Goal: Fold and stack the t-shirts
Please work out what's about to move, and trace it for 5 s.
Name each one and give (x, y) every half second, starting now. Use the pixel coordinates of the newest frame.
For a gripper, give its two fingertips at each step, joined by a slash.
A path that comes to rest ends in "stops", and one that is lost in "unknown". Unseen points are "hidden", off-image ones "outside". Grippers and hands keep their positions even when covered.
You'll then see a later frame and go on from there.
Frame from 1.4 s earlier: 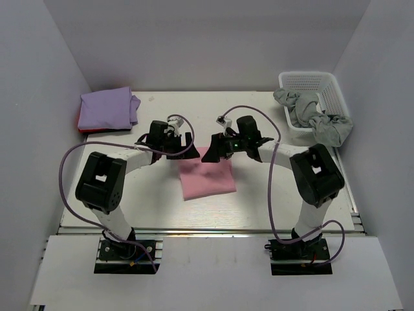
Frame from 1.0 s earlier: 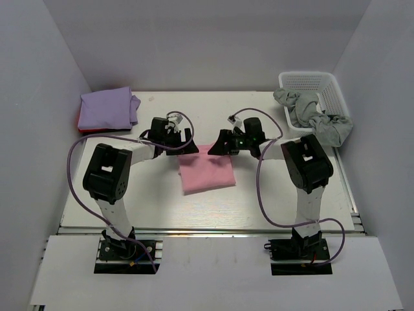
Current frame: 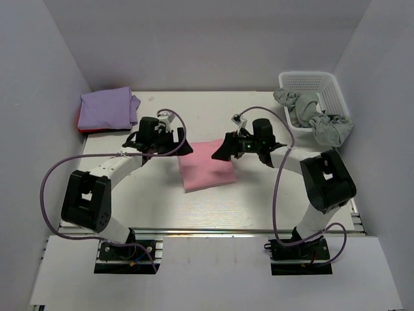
folded pink t-shirt: (207, 165) (208, 164) (209, 164) (213, 162) (203, 151) (179, 124) (152, 106) (125, 95) (113, 105) (108, 107) (107, 108)
robot's left gripper: (176, 150)/(192, 150) (174, 166)/(191, 164) (178, 165)/(193, 164) (193, 160)/(195, 160) (189, 149)/(189, 149) (170, 109)/(170, 109) (137, 88)/(137, 88) (110, 81)/(110, 81) (94, 96)/(94, 96) (85, 102)/(86, 102) (71, 103)/(92, 102)
robot's right gripper: (212, 156)/(221, 152) (214, 162)/(222, 160) (227, 146)/(239, 140) (250, 147)/(269, 147) (253, 148)/(272, 149) (256, 147)/(275, 148) (253, 147)/(272, 148) (248, 146)/(267, 147) (243, 142)/(261, 142) (237, 142)/(255, 141) (235, 141)/(252, 140)

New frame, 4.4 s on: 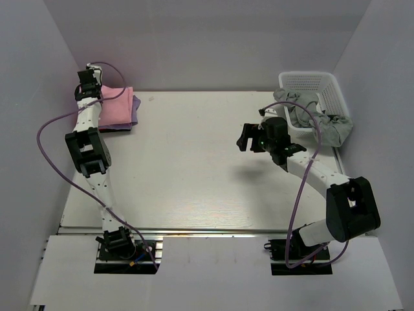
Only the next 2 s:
robot's left gripper: (86, 100)/(86, 100) (70, 103)/(91, 104) (72, 93)/(95, 88) (151, 125)/(172, 124) (177, 155)/(197, 159)
robot's right gripper: (238, 141)/(256, 141) (235, 141)/(253, 140) (234, 144)/(250, 141) (238, 155)/(254, 152) (244, 165)/(260, 163)

